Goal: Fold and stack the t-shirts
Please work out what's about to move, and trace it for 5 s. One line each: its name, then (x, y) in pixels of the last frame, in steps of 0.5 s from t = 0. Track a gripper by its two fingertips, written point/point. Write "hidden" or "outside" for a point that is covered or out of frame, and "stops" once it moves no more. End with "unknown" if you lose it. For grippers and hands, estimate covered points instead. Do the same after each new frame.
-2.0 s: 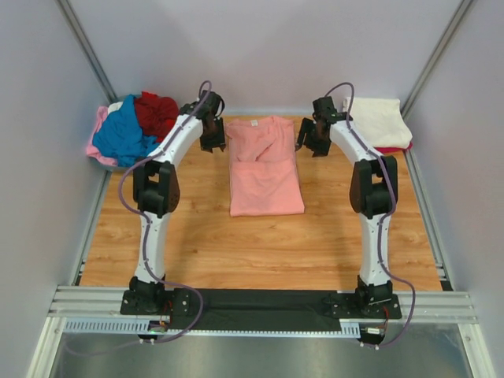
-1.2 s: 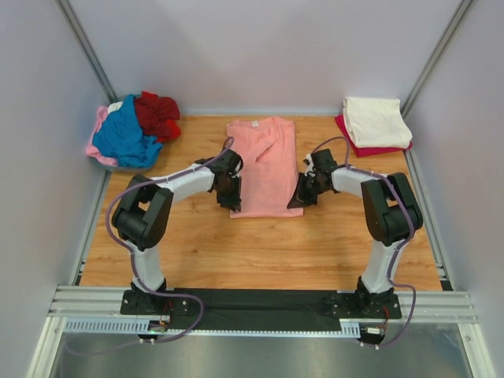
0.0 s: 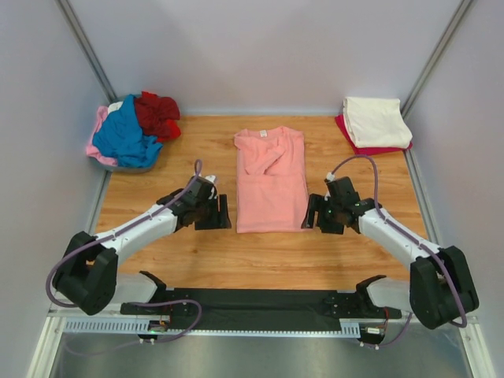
salmon pink t-shirt: (271, 180) (271, 180) (271, 180) (271, 180) (271, 182) (271, 183) (269, 171) (267, 164) stops
robot's left gripper: (215, 227)/(231, 225) (225, 228)/(237, 226) (230, 232)/(241, 230) (239, 232)/(241, 232) (235, 235)/(235, 235) (230, 209)/(230, 209) (230, 169)/(230, 169) (222, 136)/(237, 131) (225, 143)/(240, 140) (224, 154)/(237, 151) (232, 152)/(232, 152)
robot's right gripper: (302, 226)/(321, 230) (300, 225)/(313, 230) (301, 223)/(308, 226) (303, 225)/(303, 225) (306, 230)/(306, 230) (310, 208)/(310, 208) (305, 177)/(305, 177) (293, 130)/(313, 141) (292, 141)/(309, 151) (286, 135)/(298, 142) (290, 138)/(290, 138)

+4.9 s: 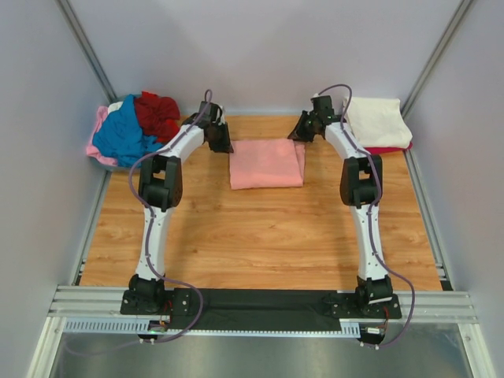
salmon pink t-shirt: (267, 164) (266, 163) (267, 162) (271, 162) (276, 165) (279, 171) (279, 171) (279, 169) (290, 158) (327, 138) (345, 122)
robot's left gripper: (230, 152)/(233, 151) (232, 150)/(232, 150) (235, 142)/(235, 142) (250, 133)/(250, 133) (252, 137)/(258, 136) (252, 145)/(264, 144) (232, 148)/(245, 146) (206, 175)/(220, 173) (179, 202)/(194, 202) (176, 202)/(191, 203) (177, 204)/(191, 205)
robot's right gripper: (290, 138)/(291, 139) (292, 142)/(292, 142) (299, 141)/(299, 141) (310, 152)/(310, 152) (318, 156)/(318, 156) (319, 157)/(336, 170) (313, 163)/(328, 177) (304, 173)/(304, 174) (315, 132)/(315, 132) (348, 114)/(348, 114) (360, 99)/(360, 99)

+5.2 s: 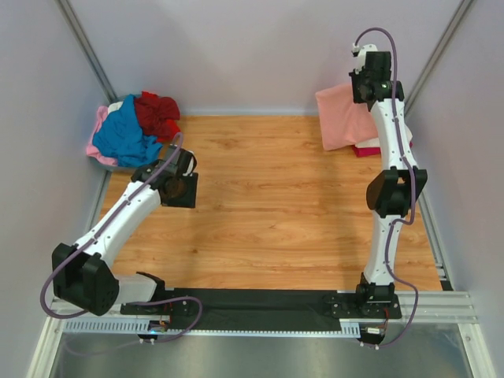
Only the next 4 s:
salmon pink t-shirt: (348, 117) (358, 108) (360, 107) (368, 111) (372, 119) (378, 122) stops
robot's left gripper: (178, 205)/(192, 206) (180, 207)/(192, 208) (180, 207)/(192, 208) (180, 209)/(192, 210) (183, 210)/(194, 212) (182, 210)/(193, 211) (177, 203)/(189, 204) (159, 196)/(186, 197) (145, 186)/(173, 183)
robot's right gripper: (362, 95)/(362, 95) (375, 87)/(375, 87) (381, 84)/(381, 84) (387, 90)/(387, 90) (403, 95)/(407, 95) (400, 101)/(425, 107) (393, 50)/(421, 64) (265, 152)/(290, 150) (277, 197)/(296, 196)

